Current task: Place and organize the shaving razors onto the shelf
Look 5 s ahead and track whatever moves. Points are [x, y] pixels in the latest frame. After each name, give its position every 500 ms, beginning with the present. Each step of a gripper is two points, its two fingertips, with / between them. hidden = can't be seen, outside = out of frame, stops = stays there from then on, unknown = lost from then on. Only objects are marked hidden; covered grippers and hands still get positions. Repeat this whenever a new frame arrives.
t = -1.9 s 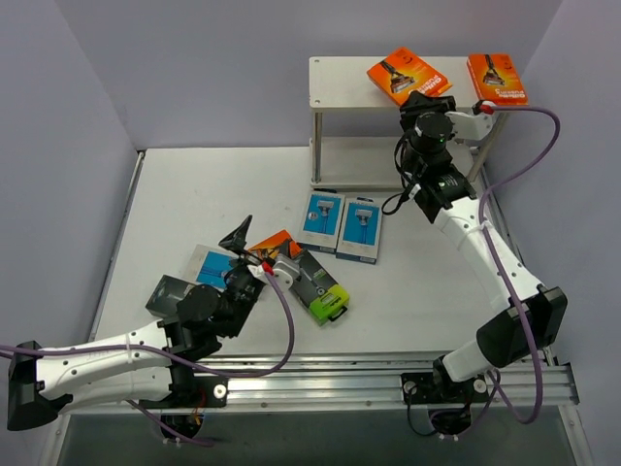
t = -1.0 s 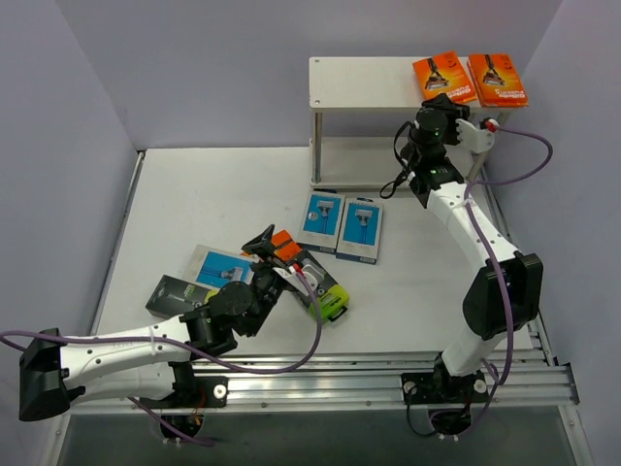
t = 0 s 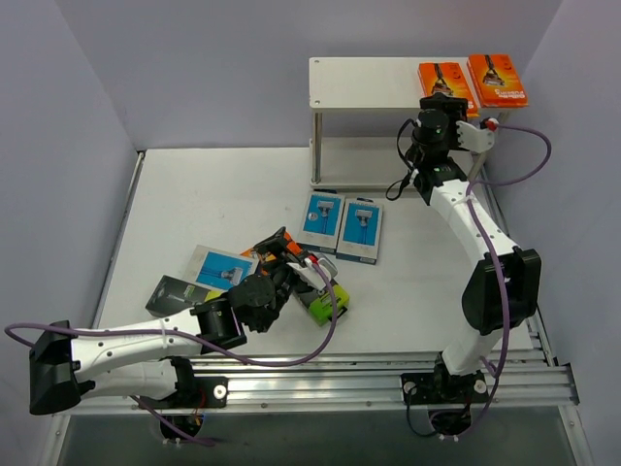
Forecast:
robot's left gripper: [285, 227]/[312, 253] [284, 226]/[311, 252] [277, 222]/[304, 248] [274, 218]/[302, 243] [273, 217]/[301, 242] [274, 217]/[302, 242] [275, 217]/[302, 242] [277, 218]/[303, 244] stops
robot's right gripper: [440, 94]/[443, 120] [430, 79]/[441, 117] [429, 86]/[442, 123] [442, 78]/[456, 117] [437, 35]/[462, 61] [408, 63]/[446, 67] [412, 80]/[448, 77] [421, 88]/[452, 86] [419, 94]/[449, 90] [424, 92]/[453, 89] [428, 90]/[458, 87]

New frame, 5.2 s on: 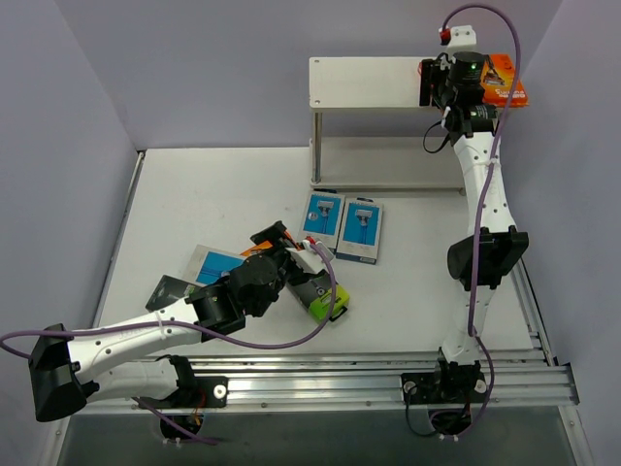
orange razor box: [450, 87] [452, 86] [456, 84] [458, 82] stops
robot's left gripper: [281, 221]/[306, 248] [282, 221]/[306, 249] [282, 222]/[306, 249] [283, 221]/[307, 249] [286, 224]/[309, 252] [285, 223]/[308, 250] [263, 224]/[290, 249] [245, 233]/[277, 254] [244, 237]/[276, 257] [245, 238]/[277, 258] [247, 242]/[278, 262]
robot's right gripper: [429, 89]/[459, 86] [430, 86]/[462, 84] [430, 83]/[469, 83] [428, 80]/[468, 80] [426, 67]/[469, 69] [406, 60]/[448, 64] [382, 73]/[419, 83] [388, 74]/[423, 88] [391, 69]/[426, 84] [393, 66]/[428, 82] [396, 63]/[431, 80]

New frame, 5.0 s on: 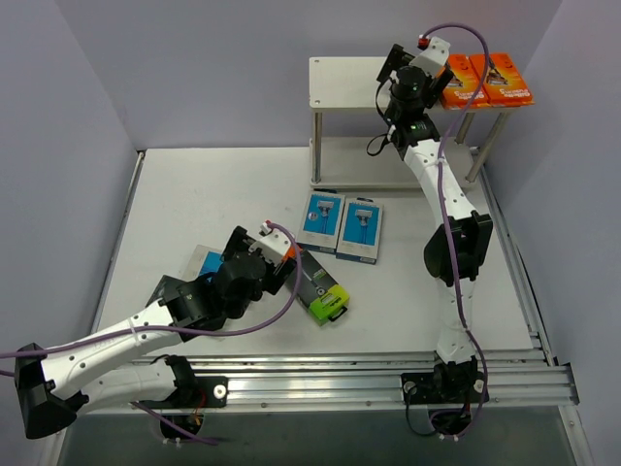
black and green razor pack: [315, 286] [315, 286] [315, 286] [315, 286] [315, 286] [315, 286] [315, 286] [315, 286] [315, 286] [323, 287] [338, 288]
robot's left gripper: [247, 242]/[278, 261] [251, 244]/[281, 264] [253, 245]/[283, 266] [254, 246]/[285, 266] [252, 246]/[284, 265] [240, 243]/[273, 260] [210, 230]/[246, 240] [178, 224]/[216, 226] [175, 224]/[214, 226] [179, 224]/[217, 227] [182, 224]/[220, 227]
robot's right gripper: [396, 63]/[431, 80] [401, 62]/[436, 79] [403, 61]/[438, 79] [401, 59]/[437, 76] [389, 66]/[426, 79] [371, 89]/[410, 97] [307, 174]/[343, 165] [281, 272]/[314, 253] [286, 288]/[317, 268] [300, 289]/[332, 273] [322, 283]/[355, 275]

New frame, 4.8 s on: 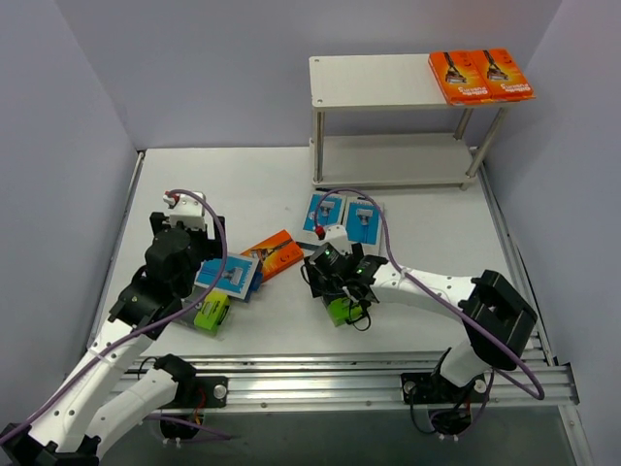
blue razor pack: [321, 221] [322, 221] [326, 221] [330, 220] [334, 221] stops
blue razor pack: [362, 229] [364, 229] [368, 229] [371, 228] [376, 228] stops
robot's right gripper: [318, 285]/[352, 275] [302, 252]/[333, 245] [280, 233]/[300, 229] [281, 239]/[300, 234] [297, 245]/[318, 242] [289, 248]/[306, 246] [292, 249]/[297, 248] [291, 243]/[294, 243] [275, 256]/[287, 253] [258, 267]/[270, 264] [251, 282]/[262, 279]

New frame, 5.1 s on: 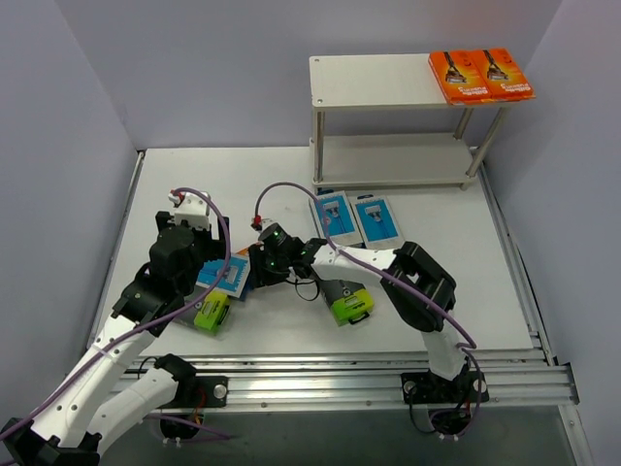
blue razor pack: [216, 272] [209, 264] [213, 223] stops
robot's left gripper: [187, 225]/[224, 229] [186, 225]/[223, 229] [186, 225]/[224, 229] [188, 225]/[225, 229] [202, 233]/[236, 237] [206, 252]/[233, 240] [217, 271]/[239, 257] [219, 271]/[238, 258] [226, 270]/[235, 264] [231, 264]/[231, 264] [225, 244]/[225, 244]
robot's right gripper: [251, 284]/[260, 282] [243, 266]/[246, 266] [244, 223]/[246, 223] [236, 222]/[253, 222] [264, 236]/[282, 235] [296, 242]/[315, 240] [318, 247]/[337, 247] [325, 248]/[344, 249] stops

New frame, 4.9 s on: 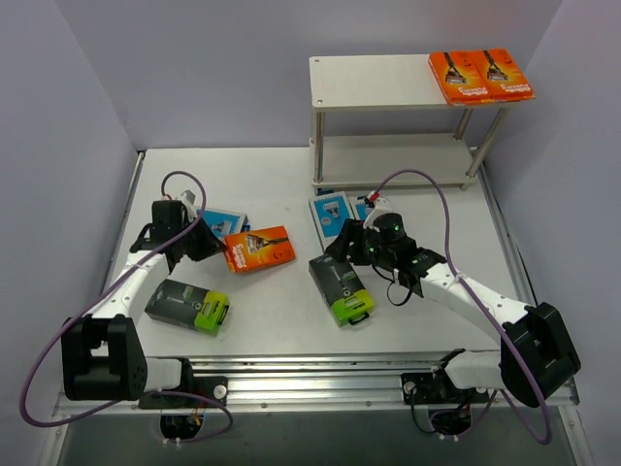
orange razor box: [259, 249] [267, 245] [272, 248] [287, 267] [293, 278] [301, 281] [302, 275] [300, 263] [305, 235] [309, 214] [313, 207]
robot's left gripper: [225, 247]/[225, 247] [247, 234]/[247, 234] [260, 234]/[260, 234] [269, 255]/[269, 255] [274, 260]/[274, 260] [280, 253]/[280, 253] [276, 227]/[286, 246] [236, 204]/[267, 226] [247, 225]/[271, 234] [271, 229]/[280, 241] [280, 236]/[284, 248]
robot's right gripper: [328, 249]/[346, 250] [306, 258]/[322, 253] [298, 259]/[308, 244] [303, 262]/[310, 238] [300, 279]/[301, 253] [295, 284]/[295, 272] [293, 280]/[293, 272] [292, 256]/[295, 250] [298, 221]/[302, 217] [308, 205]/[312, 202] [312, 199]/[315, 196]

